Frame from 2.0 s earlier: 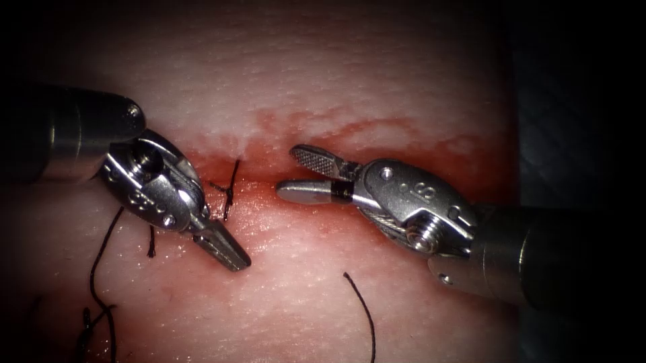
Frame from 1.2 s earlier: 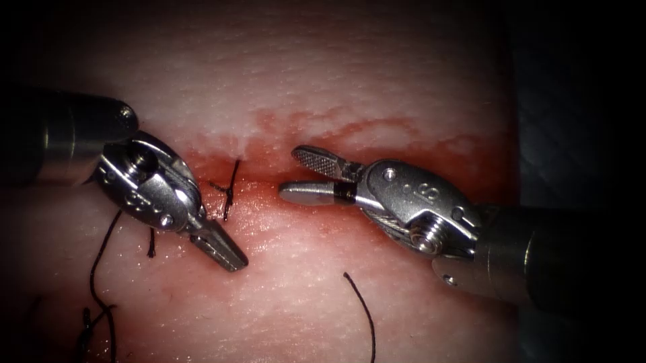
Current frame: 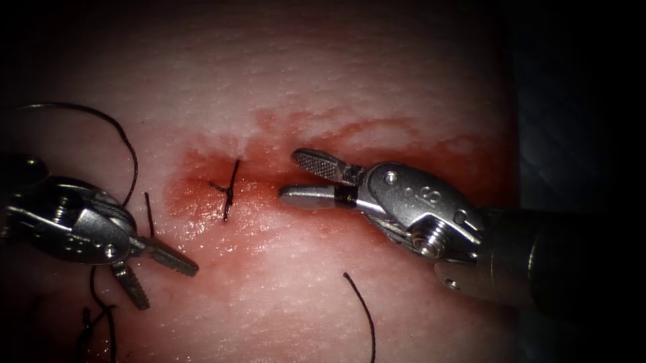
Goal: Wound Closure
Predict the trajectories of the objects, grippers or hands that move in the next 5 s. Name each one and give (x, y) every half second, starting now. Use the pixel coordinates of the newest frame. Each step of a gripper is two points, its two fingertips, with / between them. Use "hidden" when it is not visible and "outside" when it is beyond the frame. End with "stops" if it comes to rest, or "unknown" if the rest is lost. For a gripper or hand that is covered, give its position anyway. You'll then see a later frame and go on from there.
curved metal suture needle: (69, 111) (69, 111) (69, 111) (69, 111) (69, 111) (69, 111) (85, 126) (141, 163) (177, 183) (207, 197) (236, 212)
black suture thread: (109, 280) (109, 280) (109, 280) (109, 280) (113, 284) (119, 288) (218, 304) (310, 314) (341, 322) (357, 330) (373, 338)
left gripper: (197, 270)/(145, 308) (106, 273)/(55, 307) (108, 241)/(57, 279) (123, 255)/(73, 290) (135, 287)/(106, 309) (126, 292)/(120, 299) (225, 292)/(216, 301) (338, 328)/(328, 338) (400, 341)/(391, 351) (448, 346)/(440, 356) (496, 352)/(490, 361)
right gripper: (293, 154)/(279, 193) (292, 152)/(277, 193) (288, 152)/(273, 193) (287, 153)/(273, 195) (288, 154)/(273, 195) (291, 157)/(276, 200) (316, 153)/(300, 196) (327, 151)/(312, 194) (337, 149)/(323, 192) (349, 148)/(334, 190) (360, 146)/(345, 189)

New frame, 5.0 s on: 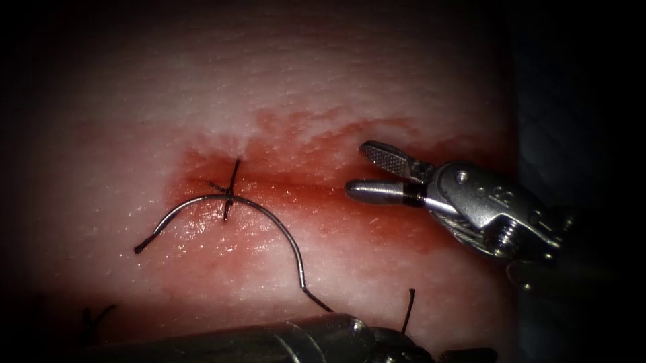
curved metal suture needle: (236, 212) (236, 212) (236, 212) (236, 212) (236, 212) (236, 212) (236, 212) (238, 225) (231, 197) (235, 184) (239, 171)
black suture thread: (373, 338) (372, 335) (370, 332) (369, 331) (369, 331) (369, 331) (369, 331) (365, 344) (365, 329) (377, 315) (388, 302)
left gripper: (496, 352)/(490, 361) (382, 267)/(364, 313) (269, 183)/(239, 265) (211, 136)/(192, 225) (199, 142)/(198, 215) (197, 166)/(204, 223) (201, 175)/(207, 225) (205, 204)/(208, 219) (187, 174)/(191, 191) (190, 175)/(193, 189) (193, 176)/(195, 187)
right gripper: (360, 146)/(345, 189) (359, 146)/(343, 189) (358, 146)/(340, 190) (356, 145)/(337, 190) (355, 141)/(336, 187) (354, 140)/(335, 186) (353, 143)/(333, 190) (352, 145)/(332, 193) (351, 147)/(331, 193) (335, 140)/(311, 196) (318, 133)/(290, 199)

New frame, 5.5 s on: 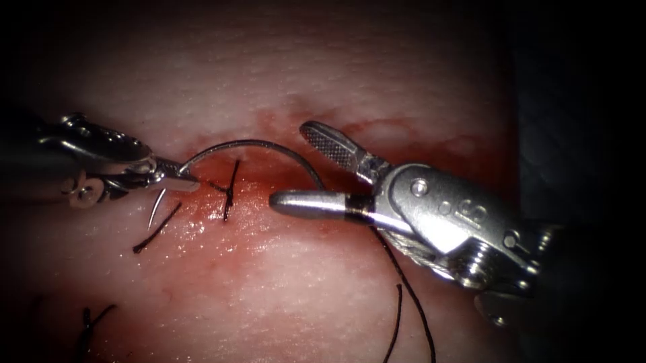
curved metal suture needle: (242, 158) (238, 152) (233, 146) (228, 140) (251, 165) (265, 167) (262, 164) (256, 161) (249, 158) (273, 183) (282, 182)
black suture thread: (400, 288) (384, 271) (369, 254) (353, 237) (400, 203) (405, 197) (399, 192) (394, 187) (389, 182) (401, 194) (403, 195)
left gripper: (196, 177)/(198, 186) (204, 186)/(205, 194) (213, 195)/(213, 203) (221, 204)/(220, 212) (243, 228)/(239, 237) (259, 231)/(254, 240) (262, 227)/(257, 236) (262, 221)/(258, 232) (262, 216)/(259, 227) (281, 236)/(277, 245) (291, 237)/(287, 246)
right gripper: (302, 126)/(270, 202) (318, 135)/(286, 205) (334, 145)/(303, 209) (350, 154)/(319, 213) (457, 124)/(415, 170) (398, 128)/(369, 186) (368, 127)/(344, 185) (356, 124)/(335, 176) (344, 121)/(325, 167) (329, 120)/(312, 164) (299, 111)/(278, 152)

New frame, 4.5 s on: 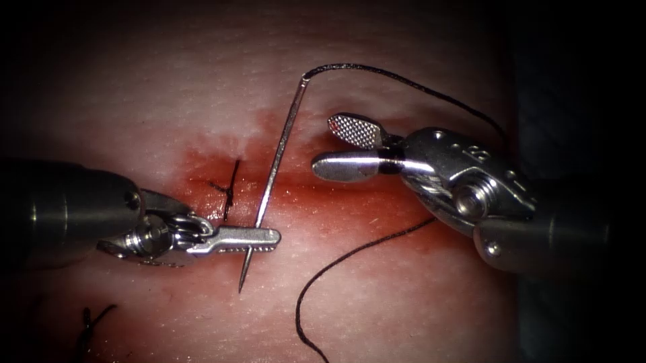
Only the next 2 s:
curved metal suture needle: (273, 183) (282, 182) (291, 186) (294, 188) (296, 190)
left gripper: (281, 236)/(277, 245) (291, 237)/(287, 246) (298, 239)/(294, 249) (296, 228)/(292, 246) (293, 217)/(289, 242)
right gripper: (329, 120)/(312, 164) (299, 111)/(278, 152) (281, 115)/(265, 153) (276, 122)/(265, 149) (271, 129)/(265, 145)

